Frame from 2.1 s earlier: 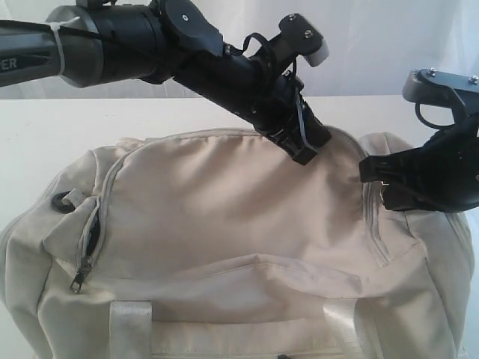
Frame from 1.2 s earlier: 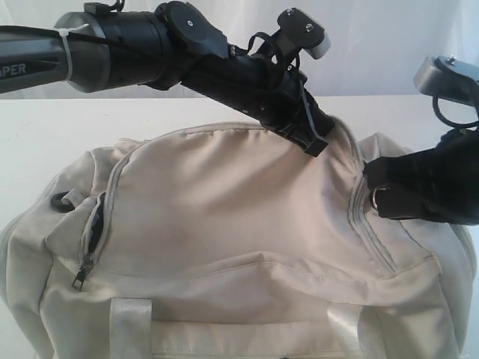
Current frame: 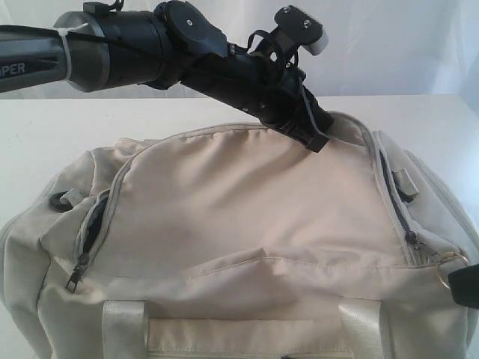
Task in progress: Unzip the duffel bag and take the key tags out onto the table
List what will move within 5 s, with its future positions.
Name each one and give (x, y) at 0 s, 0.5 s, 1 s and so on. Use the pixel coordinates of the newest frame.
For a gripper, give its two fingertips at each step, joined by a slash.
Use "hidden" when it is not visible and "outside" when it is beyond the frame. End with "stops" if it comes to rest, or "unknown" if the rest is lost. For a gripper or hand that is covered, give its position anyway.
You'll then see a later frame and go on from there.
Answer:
robot's left gripper: (333, 119)/(337, 122) (326, 122)/(343, 136) (208, 162)/(211, 167) (41, 241)/(43, 244) (62, 240)/(65, 242) (64, 240)/(67, 242) (65, 239)/(67, 241) (59, 237)/(62, 240) (55, 233)/(58, 235) stops
robot's right gripper: (453, 291)/(454, 291) (432, 290)/(475, 284) (405, 217)/(465, 212) (339, 120)/(389, 116) (303, 127)/(341, 117) (293, 138)/(304, 136) (285, 120)/(286, 120) (327, 267)/(328, 265) outside outside (368, 336)/(399, 300)

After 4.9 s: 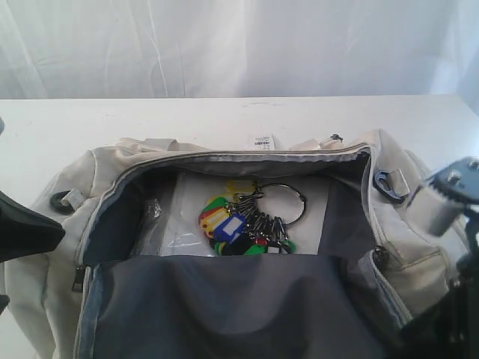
ring of colourful key tags: (251, 221) (251, 221) (251, 221) (251, 221) (251, 221) (251, 221) (250, 222) (246, 223) (251, 221) (249, 209) (251, 186)
robot's left gripper: (55, 233)/(58, 235) (57, 231)/(59, 233) (58, 228)/(60, 231) (123, 148)/(126, 150) (229, 191)/(230, 193) (306, 208)/(307, 211) (294, 208)/(318, 247) (290, 221)/(308, 249) (287, 179)/(305, 209) (279, 151)/(297, 182) (264, 113)/(277, 150)
robot's right gripper: outside/(405, 353) (367, 208)/(390, 191) (434, 180)/(434, 180) (455, 205)/(455, 205) (465, 198)/(466, 198) (465, 198)/(465, 198) (462, 202)/(462, 202) stops

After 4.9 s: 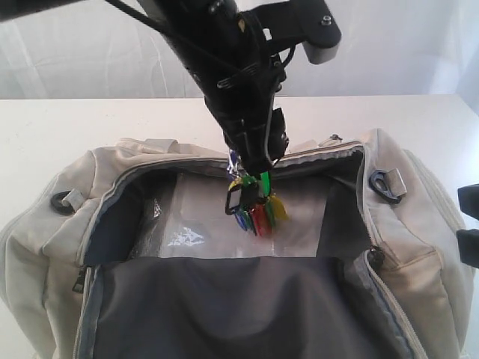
ring of colourful key tags: (257, 188) (231, 177) (152, 165) (74, 153) (18, 145) (45, 154) (67, 162) (65, 170) (66, 185) (66, 187) (69, 188)
robot's left gripper: (269, 117)/(285, 151) (241, 86)/(250, 128) (119, 44)/(137, 81) (15, 23)/(46, 50) outside/(5, 82) (43, 82)/(71, 103) (58, 125)/(83, 144) (59, 127)/(84, 146) (48, 111)/(84, 134) (67, 135)/(103, 151) (103, 234)/(131, 246)

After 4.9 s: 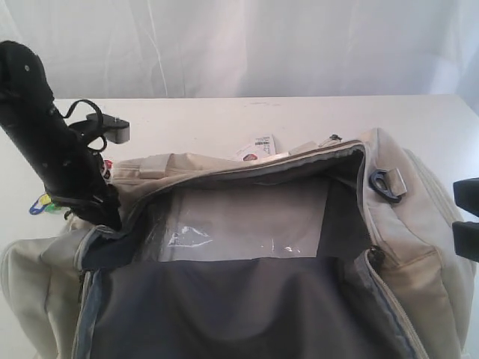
robot's left gripper: (99, 222)/(127, 234) (108, 231)/(134, 246) (80, 107)/(114, 124) (18, 26)/(22, 28) outside outside outside outside outside outside outside

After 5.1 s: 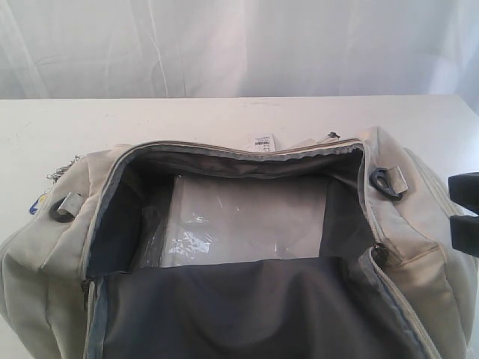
robot's right gripper: (452, 189)/(452, 189) (451, 189)/(451, 189) (451, 189)/(451, 189) (451, 189)/(451, 189) (451, 189)/(451, 189) (451, 189)/(451, 189) (451, 189)/(451, 189) outside outside outside outside

